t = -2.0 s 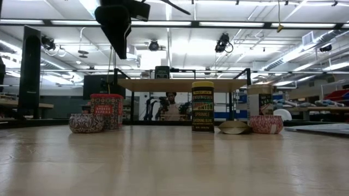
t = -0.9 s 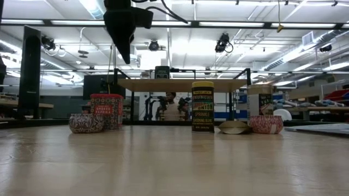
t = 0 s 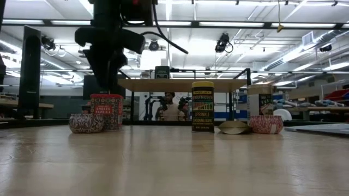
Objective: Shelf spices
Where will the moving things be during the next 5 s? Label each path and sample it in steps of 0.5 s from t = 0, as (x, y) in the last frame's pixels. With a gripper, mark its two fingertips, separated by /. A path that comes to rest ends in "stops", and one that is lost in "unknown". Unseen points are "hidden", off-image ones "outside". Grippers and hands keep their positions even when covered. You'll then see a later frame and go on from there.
red smoked paprika tin: (106, 112) (110, 112) (110, 112) (110, 112) (110, 112) (110, 112) (126, 82) (158, 37) (167, 48) (171, 58) (174, 64)
robot's left gripper: (110, 91)/(102, 88) (112, 96)/(105, 94) (111, 94)/(105, 92) (118, 94)/(112, 93) (117, 101)/(111, 100) (106, 109)/(99, 109) (120, 92)/(116, 90) (155, 31)/(153, 25) (167, 48)/(167, 46) (169, 67)/(168, 66) (171, 64)/(171, 62)

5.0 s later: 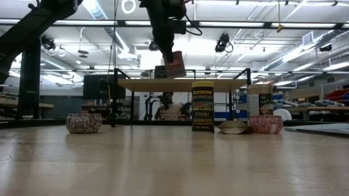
red smoked paprika tin: (174, 64) (175, 67) (175, 69) (175, 69) (175, 69) (175, 69) (176, 69) (177, 70) stops
robot's left gripper: (171, 64)/(171, 62) (172, 64)/(171, 62) (174, 54)/(174, 52) (170, 48)/(171, 47) (165, 50)/(165, 50) (166, 59)/(166, 59) (173, 62)/(173, 62) (178, 67)/(178, 67) (179, 75)/(179, 75) (182, 74)/(182, 74) (183, 62)/(183, 62)

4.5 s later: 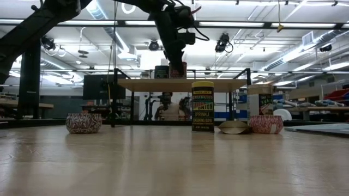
robot's left gripper: (182, 74)/(182, 74) (183, 62)/(183, 62) (167, 63)/(167, 63) (167, 70)/(167, 70) (174, 73)/(174, 73) (168, 72)/(168, 72) (183, 66)/(183, 66) (188, 67)/(188, 67) (186, 77)/(186, 77) stops

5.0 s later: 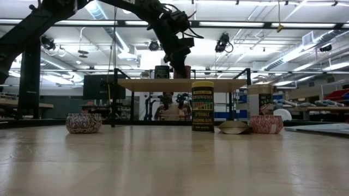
robot's left gripper: (185, 77)/(185, 77) (187, 76)/(187, 76) (187, 57)/(187, 57) (153, 16)/(153, 16) (141, 21)/(141, 21) (142, 33)/(142, 33) (136, 34)/(136, 34) (127, 23)/(127, 23) (122, 12)/(122, 12) (118, 9)/(118, 9) (118, 9)/(118, 9)
robot's right gripper: outside outside outside outside outside outside (211, 7)/(211, 13) (215, 16)/(213, 29) (195, 16)/(198, 23) (207, 24)/(210, 35) (209, 23)/(212, 40)

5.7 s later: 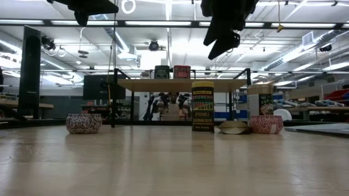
robot's right gripper: (206, 45)/(210, 59) (206, 57)/(211, 70) (202, 63)/(208, 75) (202, 70)/(210, 82) (178, 23)/(184, 39) outside/(164, 4) (174, 19)/(177, 31) (198, 49)/(196, 60) (203, 69)/(201, 78) (204, 82)/(202, 90) (204, 89)/(203, 96)

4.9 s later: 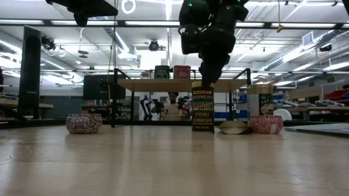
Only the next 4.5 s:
yellow-lidded seasoning canister: (203, 107) (203, 107) (203, 106) (200, 100) (188, 68) (188, 39) (201, 50) (201, 53) (202, 63) (205, 66)
robot's right gripper: (205, 89)/(203, 96) (202, 98)/(201, 103) (206, 109)/(204, 114) (205, 109)/(203, 113) (188, 69)/(186, 73) (189, 40)/(189, 44) (200, 52)/(201, 55) (200, 55)/(201, 57) (200, 65)/(202, 67) (203, 69)/(205, 71)

